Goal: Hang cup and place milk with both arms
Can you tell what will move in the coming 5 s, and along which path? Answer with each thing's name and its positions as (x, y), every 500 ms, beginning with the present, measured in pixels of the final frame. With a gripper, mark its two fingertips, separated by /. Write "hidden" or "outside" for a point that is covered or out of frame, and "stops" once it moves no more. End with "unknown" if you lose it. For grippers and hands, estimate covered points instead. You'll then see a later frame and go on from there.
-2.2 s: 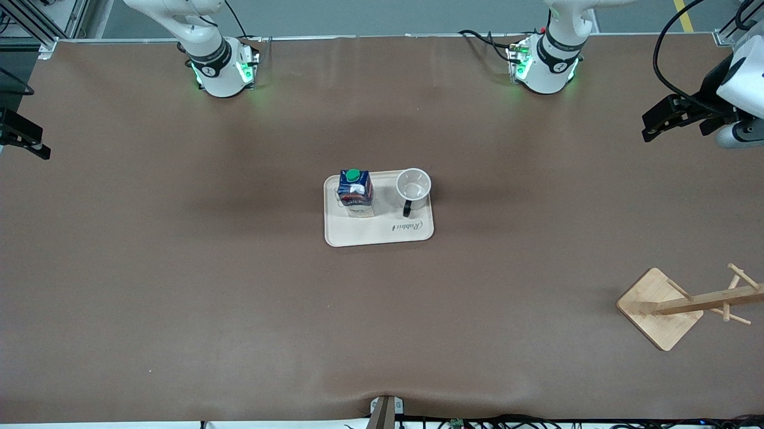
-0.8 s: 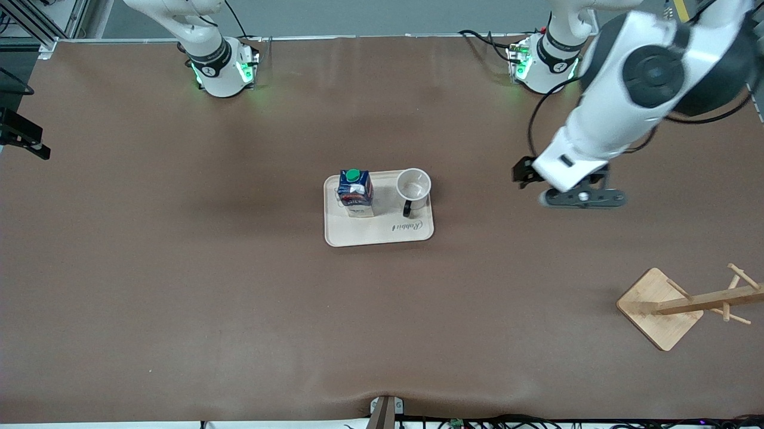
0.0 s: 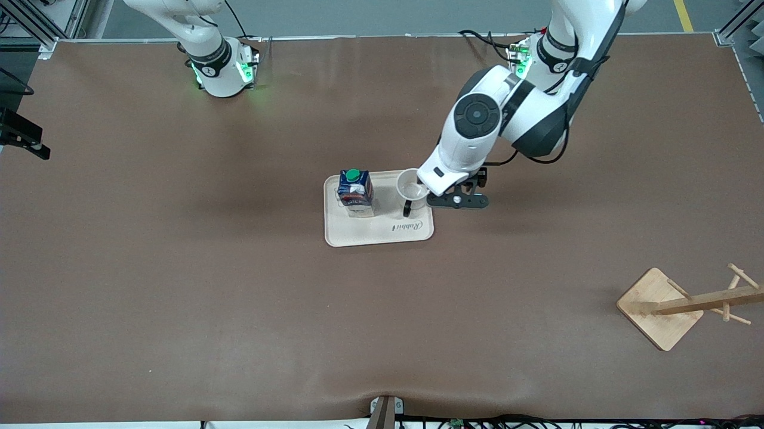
white smiley mug: (413, 191) (413, 191) (413, 191) (414, 198) (483, 208) (594, 214) (656, 218) (671, 219) (678, 221) (677, 227) (683, 230)
robot's left gripper: (430, 184)/(465, 186) (418, 182)/(443, 185) (414, 187)/(424, 189) (421, 202)/(423, 202) (498, 205)/(501, 205) (619, 213)/(621, 213) (682, 217)/(685, 217) (694, 220)/(696, 221) (700, 223)/(703, 223) (697, 229)/(700, 230) (702, 232)/(704, 232)
robot's right gripper: outside/(47, 156) outside/(47, 156) outside/(47, 156) outside/(47, 156) outside/(48, 157) (2, 168)/(55, 160) (26, 173)/(72, 163) (121, 170)/(157, 161) (205, 185)/(234, 182) (292, 179)/(327, 179) (330, 172)/(363, 177)

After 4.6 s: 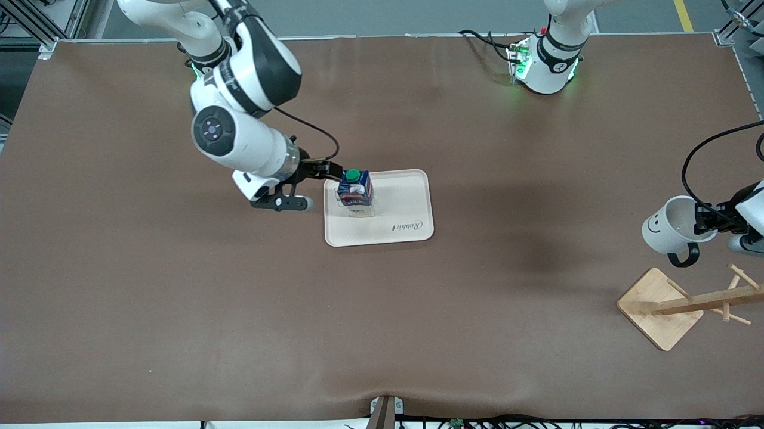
white smiley mug: (676, 228) (683, 230) (680, 232) (682, 240) (684, 247) (704, 242) (722, 239) (714, 274) (712, 288) (712, 286) (715, 278)
blue milk carton: (355, 192) (355, 192) (355, 192) (355, 196) (274, 203) (213, 212) (155, 220) (157, 213) (161, 208) (166, 207) (168, 207)
robot's left gripper: (697, 230)/(700, 230) (707, 231)/(709, 232) (700, 233)/(703, 234) (702, 242)/(705, 242) (704, 248)/(707, 248) (730, 245)/(733, 246) (742, 243)/(745, 244) (732, 246)/(749, 251) (705, 220)/(747, 229) (679, 194)/(724, 196) (681, 164)/(731, 166)
robot's right gripper: (303, 176)/(337, 177) (334, 173)/(367, 179) (340, 183)/(367, 188) (338, 183)/(362, 189) (249, 196)/(272, 199) (155, 207)/(175, 213) (123, 214)/(141, 218) (127, 203)/(144, 208) (128, 200)/(144, 205) (130, 196)/(153, 202) (132, 195)/(159, 203)

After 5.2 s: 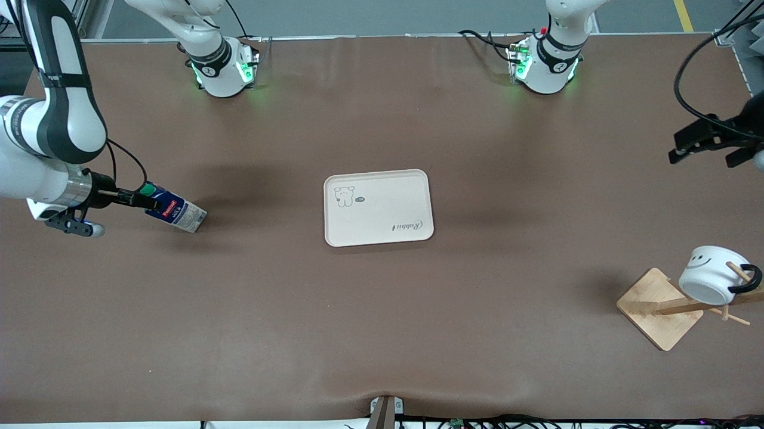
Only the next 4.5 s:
robot's left gripper: (674, 159)/(726, 163) (649, 137)/(703, 136) (636, 132)/(687, 126) (642, 129)/(692, 124) (648, 123)/(699, 122) (649, 118)/(700, 117) (640, 119)/(691, 119) (649, 118)/(699, 117) (659, 107)/(710, 105) (653, 111)/(704, 109)
robot's right gripper: (130, 197)/(159, 204) (98, 202)/(132, 207) (65, 208)/(105, 210) (7, 198)/(58, 200) outside/(34, 147) outside/(45, 138) outside/(36, 140) stops

